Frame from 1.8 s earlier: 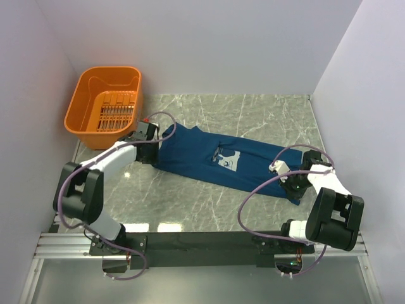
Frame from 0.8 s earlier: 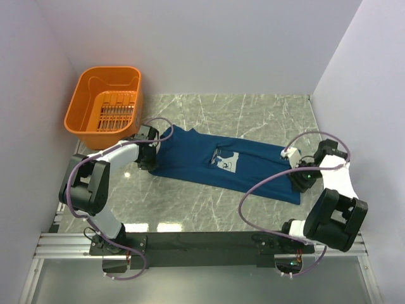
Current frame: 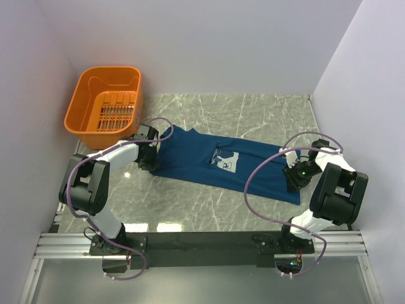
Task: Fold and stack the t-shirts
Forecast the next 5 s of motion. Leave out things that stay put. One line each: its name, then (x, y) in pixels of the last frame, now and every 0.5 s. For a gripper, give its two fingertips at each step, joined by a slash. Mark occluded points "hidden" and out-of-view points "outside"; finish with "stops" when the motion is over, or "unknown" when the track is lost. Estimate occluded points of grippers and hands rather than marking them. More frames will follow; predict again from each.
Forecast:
robot's right gripper: (288, 191)/(291, 188) (291, 185)/(291, 185) (287, 185)/(292, 181) (289, 186)/(289, 186) (287, 180)/(290, 177) (269, 194)/(272, 189) (266, 187)/(269, 183) (265, 185)/(266, 183) (270, 179)/(270, 179) (271, 178)/(271, 178) (281, 182)/(282, 181)

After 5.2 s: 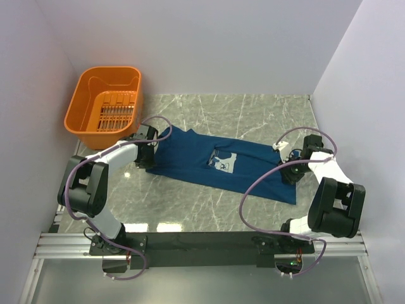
robot's left gripper: (149, 168)/(149, 168) (148, 168)/(148, 168) (148, 168)/(148, 168) (148, 167)/(148, 167) (148, 167)/(148, 167) (148, 167)/(148, 167) (147, 167)/(147, 167) (146, 172)/(146, 172) (140, 177)/(151, 176) (143, 157)/(159, 155) (165, 133)/(170, 132)
robot's right gripper: (283, 182)/(286, 179) (283, 195)/(286, 190) (286, 190)/(286, 190) (290, 182)/(290, 182) (290, 181)/(290, 181) (289, 181)/(289, 181) (289, 179)/(289, 179) (291, 174)/(291, 174) (288, 176)/(291, 173) (284, 159)/(290, 155) (277, 145)/(282, 143)

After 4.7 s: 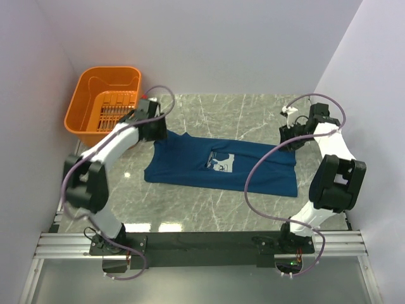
dark blue t-shirt: (221, 164) (221, 164) (222, 160) (223, 156) (223, 155) (223, 155) (220, 158) (209, 172) stops
robot's left gripper: (156, 139)/(167, 138) (168, 137)/(169, 137) (174, 130)/(174, 130) (183, 113)/(187, 110) (172, 91)/(183, 86) (137, 117)/(155, 113) (129, 141)/(147, 136) (133, 152)/(150, 147) (136, 155)/(153, 149) (140, 157)/(156, 150) (143, 157)/(159, 151)
robot's right gripper: (279, 149)/(284, 147) (276, 144)/(281, 142) (275, 145)/(280, 143) (269, 147)/(273, 145) (244, 179)/(244, 177) (246, 180)/(246, 180) (238, 186)/(238, 186) (204, 203)/(204, 203) (209, 151)/(210, 149) (200, 134)/(202, 133) (205, 137)/(207, 137)

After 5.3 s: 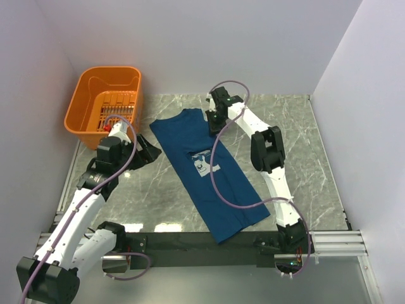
dark blue t-shirt: (208, 173) (210, 172) (211, 172) (211, 172) (211, 172) (213, 170) (224, 165) (232, 161) (234, 159) stops
robot's left gripper: (146, 157)/(160, 151) (154, 162)/(168, 156) (162, 167)/(176, 162) (160, 166)/(174, 160) (160, 164)/(174, 159) (160, 164)/(174, 159) (160, 165)/(174, 159) (166, 164)/(181, 162) (187, 159)/(196, 178) (211, 188)/(209, 209) (215, 205)/(211, 221)
robot's right gripper: (211, 136)/(212, 136) (233, 132)/(234, 133) (219, 133)/(225, 135) (210, 134)/(217, 135) (215, 134)/(216, 134) (218, 133)/(218, 133) (237, 130)/(237, 130) (253, 125)/(255, 126) (263, 126)/(269, 122) (263, 186)/(263, 169) (264, 197)/(263, 181)

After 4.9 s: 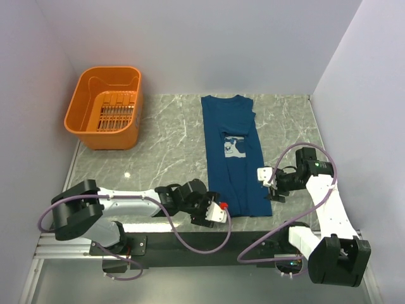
robot's left gripper: (215, 203)/(211, 220) (217, 204)/(214, 218) (218, 207)/(217, 214) (217, 211)/(217, 211) (216, 213)/(216, 213) (221, 207)/(220, 221) (223, 207)/(223, 218) (223, 209)/(223, 209) stops
robot's right gripper: (264, 197)/(262, 181) (264, 198)/(263, 182) (265, 202)/(264, 187) (267, 215)/(263, 201) (266, 217)/(261, 204) (266, 216)/(261, 204) (265, 216)/(261, 204) (265, 215)/(261, 205) (263, 210)/(262, 207) (264, 215)/(261, 207) (265, 218)/(261, 208)

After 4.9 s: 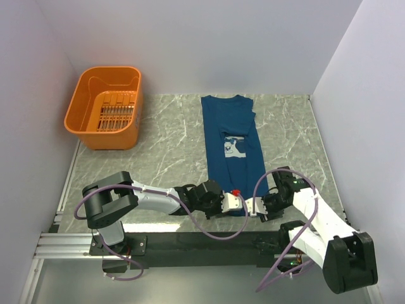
dark blue t-shirt: (235, 158) (235, 158) (234, 156) (234, 155) (233, 149) (233, 141) (233, 137) (233, 135) stops
robot's left gripper: (224, 211)/(224, 211) (225, 211)/(225, 211) (224, 211)/(224, 211) (225, 208)/(225, 208) (220, 191)/(220, 191) (221, 158)/(221, 158) (220, 142)/(220, 142) (218, 134)/(218, 134) (218, 130)/(218, 130) (217, 125)/(217, 125) (205, 107)/(218, 116)
robot's right gripper: (265, 217)/(261, 208) (264, 217)/(261, 209) (261, 208)/(261, 207) (258, 209)/(258, 209) (255, 189)/(255, 189) (253, 162)/(253, 162) (252, 146)/(252, 146) (251, 138)/(251, 138) (251, 134)/(251, 134) (250, 129)/(250, 129) (251, 120)/(260, 116)

